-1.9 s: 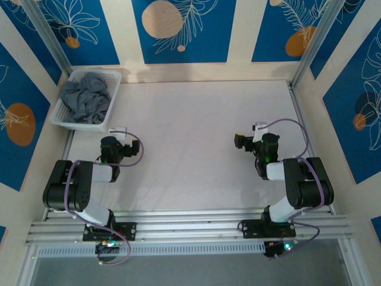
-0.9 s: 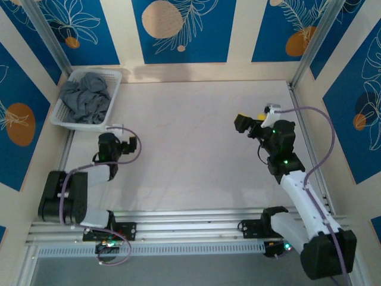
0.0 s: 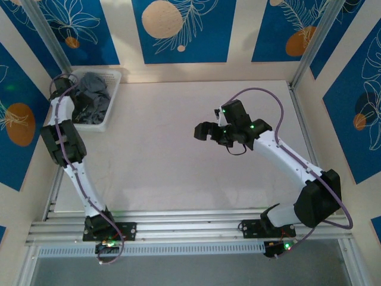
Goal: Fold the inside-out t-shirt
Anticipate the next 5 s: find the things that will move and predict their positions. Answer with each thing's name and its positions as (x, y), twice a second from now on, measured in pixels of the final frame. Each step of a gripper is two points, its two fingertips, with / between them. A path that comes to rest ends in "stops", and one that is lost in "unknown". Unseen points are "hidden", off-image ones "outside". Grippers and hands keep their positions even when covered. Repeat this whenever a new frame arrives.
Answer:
gray t-shirt: (87, 99) (111, 89) (173, 110) (213, 162) (209, 165) (203, 166) (199, 164) (190, 165) (190, 161) (186, 145) (173, 97)
robot's left gripper: (79, 118)/(89, 104) (98, 64)/(98, 64) (155, 85)/(166, 85) (163, 127)/(178, 125) (186, 129)/(201, 127) (189, 133)/(189, 133) (143, 132)/(143, 132) (151, 142)/(161, 138) (166, 140)/(166, 140) (168, 99)/(168, 99) (147, 54)/(147, 54)
robot's right gripper: (197, 135)/(215, 139) (196, 122)/(215, 127) (220, 120)/(237, 128) (221, 151)/(238, 160) (216, 167)/(216, 167) (205, 159)/(215, 159) (216, 141)/(228, 145) (202, 129)/(215, 132) (194, 133)/(204, 136) (200, 104)/(200, 104) (216, 76)/(217, 76)

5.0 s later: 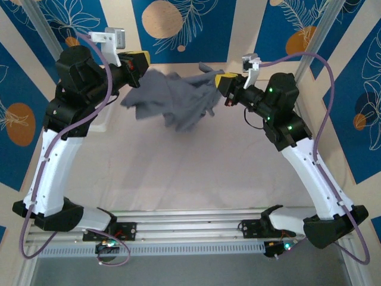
gray t-shirt: (173, 97) (212, 152) (221, 167) (221, 167) (200, 142) (181, 106) (183, 113) (188, 129) stops
robot's left gripper: (147, 54)/(147, 54) (151, 96)/(154, 96) (179, 154)/(192, 153) (188, 166)/(188, 166) (161, 111)/(161, 111) (81, 59)/(81, 59) (71, 49)/(71, 49) (113, 73)/(132, 72) (152, 113)/(167, 127) (174, 168)/(187, 180) (187, 172)/(188, 172)
robot's right gripper: (216, 76)/(217, 76) (195, 100)/(197, 100) (230, 139)/(241, 144) (225, 159)/(225, 159) (234, 120)/(235, 120) (273, 63)/(273, 63) (286, 43)/(286, 43) (244, 38)/(259, 42) (259, 86)/(274, 93) (230, 161)/(243, 169) (228, 158)/(240, 165)

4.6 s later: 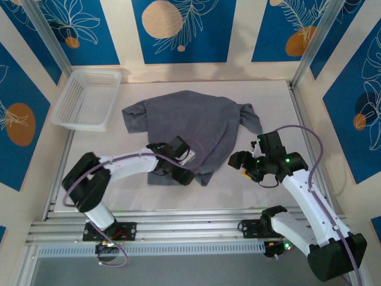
gray t-shirt: (189, 130) (190, 130) (192, 128) (193, 128) (192, 128) (191, 128) (190, 128) (194, 128) (196, 130) (196, 129) (196, 123)
robot's left gripper: (176, 169)/(189, 179) (187, 169)/(188, 169) (190, 146)/(190, 146) (189, 137)/(189, 137) (180, 139)/(180, 139) (190, 155)/(201, 166) (190, 138)/(205, 150) (187, 121)/(188, 121) (188, 123)/(188, 123) (194, 108)/(195, 108) (208, 86)/(209, 85)
robot's right gripper: (230, 164)/(242, 172) (225, 159)/(238, 163) (194, 171)/(205, 156) (185, 162)/(197, 148) (198, 149)/(199, 149) (207, 146)/(207, 145) (208, 141)/(209, 140) (215, 142)/(222, 138) (185, 148)/(185, 148) (200, 112)/(200, 111) (182, 112)/(182, 111)

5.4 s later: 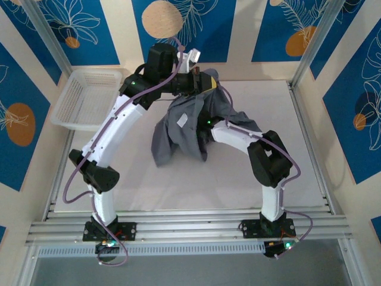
gray t-shirt: (196, 117) (196, 109) (194, 110) (198, 114) (205, 119) (205, 128) (195, 141) (190, 151) (191, 157) (192, 163) (191, 160)
robot's left gripper: (216, 86)/(216, 86) (222, 80)/(222, 80) (223, 82)/(223, 82) (221, 80)/(222, 81) (169, 74)/(169, 74) (154, 141)/(157, 140) (151, 114)/(164, 106) (165, 156)/(171, 153) (170, 148)/(170, 148) (170, 146)/(171, 146) (152, 157)/(163, 154)
robot's right gripper: (172, 128)/(172, 128) (168, 122)/(168, 122) (174, 135)/(184, 133) (175, 145)/(191, 141) (184, 154)/(184, 154) (183, 125)/(183, 125) (186, 115)/(186, 115) (205, 135)/(205, 134) (214, 164)/(226, 160) (197, 153)/(203, 150) (202, 119)/(203, 119)

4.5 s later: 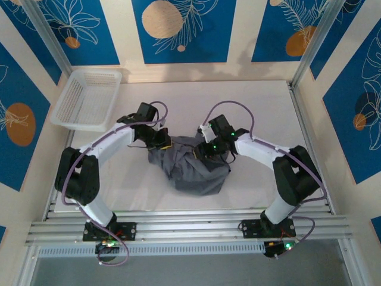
gray t-shirt: (192, 163) (191, 160) (190, 156) (188, 153) (184, 151) (179, 149) (180, 147) (183, 151) (182, 154) (180, 158) (177, 160)
robot's left gripper: (171, 146)/(171, 146) (152, 157)/(162, 154) (175, 145)/(192, 149) (175, 136)/(176, 137) (175, 113)/(175, 113) (175, 102)/(175, 102) (141, 112)/(143, 112) (167, 126)/(177, 128) (191, 127)/(191, 127) (148, 180)/(161, 176) (148, 148)/(164, 152)
robot's right gripper: (196, 153)/(204, 150) (202, 119)/(203, 119) (198, 122)/(198, 122) (218, 122)/(218, 122) (202, 136)/(212, 130) (177, 139)/(180, 135) (193, 117)/(193, 117) (192, 111)/(192, 111) (189, 116)/(193, 115) (195, 138)/(201, 136) (182, 149)/(191, 145)

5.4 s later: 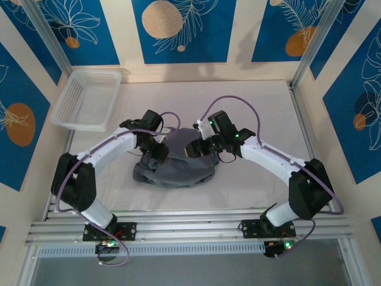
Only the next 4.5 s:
robot's left gripper: (158, 154)/(164, 157) (170, 138)/(171, 138) (170, 123)/(171, 123) (149, 124)/(159, 121) (181, 131)/(188, 132) (175, 117)/(175, 117) (179, 118)/(179, 118) (168, 120)/(168, 120) (160, 118)/(169, 118) (180, 132)/(189, 129)
robot's right gripper: (186, 152)/(195, 148) (180, 152)/(188, 146) (173, 144)/(174, 144) (192, 137)/(192, 137) (191, 136)/(191, 136) (200, 158)/(203, 157) (191, 135)/(199, 126) (187, 124)/(187, 124) (192, 122)/(192, 122) (192, 124)/(192, 124)

